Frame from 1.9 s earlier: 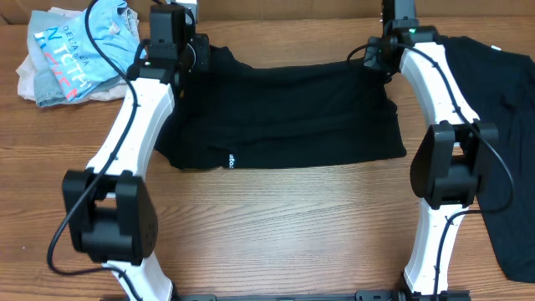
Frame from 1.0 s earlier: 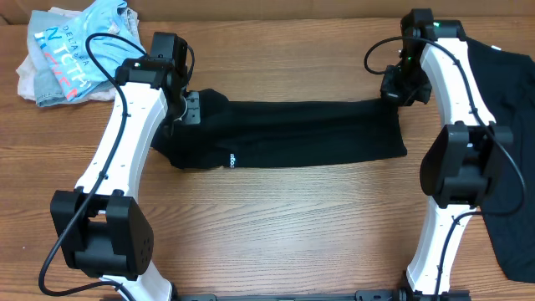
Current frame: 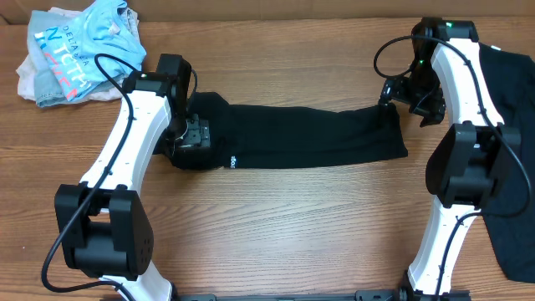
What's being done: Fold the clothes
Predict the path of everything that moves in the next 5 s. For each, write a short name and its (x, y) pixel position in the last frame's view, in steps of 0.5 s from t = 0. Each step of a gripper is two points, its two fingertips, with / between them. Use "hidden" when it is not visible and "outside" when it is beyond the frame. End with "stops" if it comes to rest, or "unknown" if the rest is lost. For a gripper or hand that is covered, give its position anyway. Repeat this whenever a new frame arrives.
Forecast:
black shirt with white logo: (280, 136) (280, 136) (280, 137) (282, 137) (283, 138) (283, 138) (282, 138) (282, 138) (297, 135) (276, 136) (268, 136)
robot's left gripper: (161, 152)/(200, 147) (202, 133)/(205, 133) (212, 153)/(213, 153) (177, 170)/(177, 170) (145, 138)/(146, 138) (135, 141)/(168, 126) (140, 141)/(173, 125) (143, 141)/(179, 123) (145, 140)/(181, 122) (148, 139)/(184, 121) (153, 136)/(190, 119)
robot's right gripper: (385, 113)/(421, 125) (376, 108)/(384, 112) (374, 140)/(380, 142) (387, 145)/(388, 145) (387, 114)/(425, 127) (421, 111)/(453, 132) (394, 127)/(419, 146) (396, 146)/(396, 146) (422, 125)/(422, 125) (357, 116)/(357, 116) (313, 137)/(314, 138)

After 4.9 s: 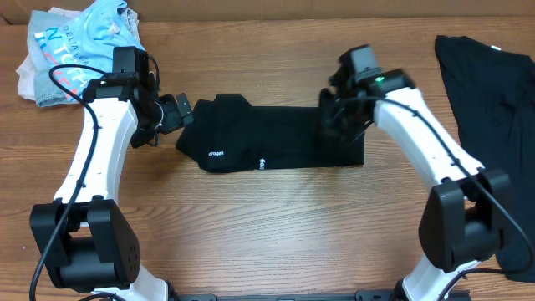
black shirt with white logo: (268, 136) (268, 136) (268, 136) (268, 136) (268, 136) (269, 136) (263, 136) (252, 136) (222, 126) (247, 128) (261, 133)
robot's left gripper: (153, 136)/(190, 119) (153, 136)/(190, 119) (154, 136)/(190, 121) (174, 133)/(209, 125) (178, 135)/(206, 126) (182, 124)/(208, 121) (209, 133)/(234, 134) (206, 137)/(207, 137) (173, 106)/(174, 105) (236, 103)/(238, 103) (274, 119)/(280, 120)
robot's right gripper: (320, 131)/(320, 131) (295, 146)/(315, 148) (293, 133)/(321, 137) (363, 96)/(393, 114) (403, 98)/(429, 122) (396, 99)/(423, 122) (397, 94)/(425, 117) stops

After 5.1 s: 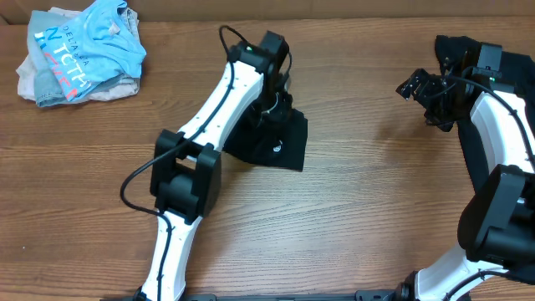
robot's left gripper: (275, 127)/(281, 127) (282, 135)/(310, 136) (302, 125)/(336, 134) (233, 91)/(274, 97) (245, 110)/(278, 116) (254, 116)/(282, 122) (246, 127)/(279, 134) (251, 134)/(279, 140) (261, 122)/(279, 125) (252, 136)/(277, 142) (268, 141)/(268, 141)

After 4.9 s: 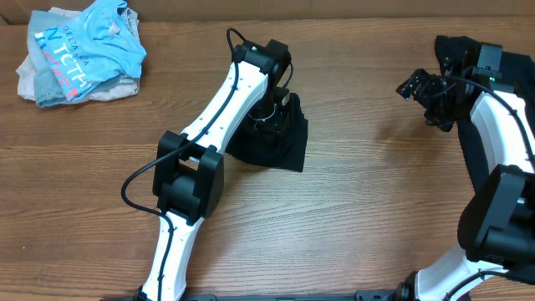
robot's left gripper: (264, 140)/(271, 142) (272, 138)/(272, 138) (293, 150)/(298, 152) (302, 161)/(304, 161) (301, 133)/(326, 143) (306, 137)/(313, 140) (323, 149)/(325, 149) (289, 97)/(330, 112) (226, 116)/(241, 116) (277, 126)/(287, 127) (285, 139)/(299, 140)

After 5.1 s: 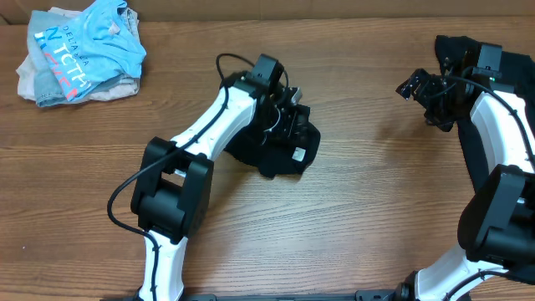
black shirt with white logo: (269, 135) (269, 135) (269, 135) (266, 133) (239, 110) (185, 61) (164, 33) (145, 18) (111, 24) (99, 32) (92, 33)
robot's left gripper: (285, 140)/(307, 141) (237, 100)/(274, 104) (213, 124)/(238, 116) (243, 129)/(254, 125) (221, 104)/(224, 104) (166, 49)/(169, 49) (144, 29)/(148, 29) (126, 1)/(131, 1) (83, 16)/(87, 14) (58, 38)/(75, 29) (31, 51)/(63, 32)

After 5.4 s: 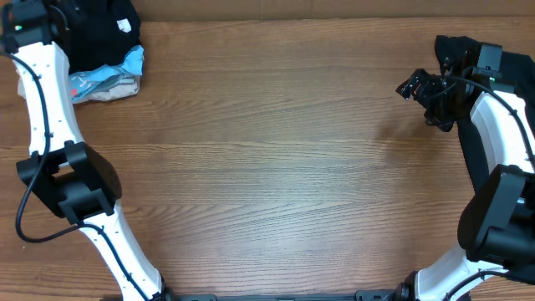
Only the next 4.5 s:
robot's left gripper: (42, 22)/(68, 5) (77, 57)/(109, 38) (34, 20)/outside (58, 98)/(102, 68) (87, 118)/(143, 100) (119, 160)/(173, 148) (145, 158)/(197, 156) (154, 168)/(203, 181) (154, 174)/(202, 187) (157, 167)/(204, 178)

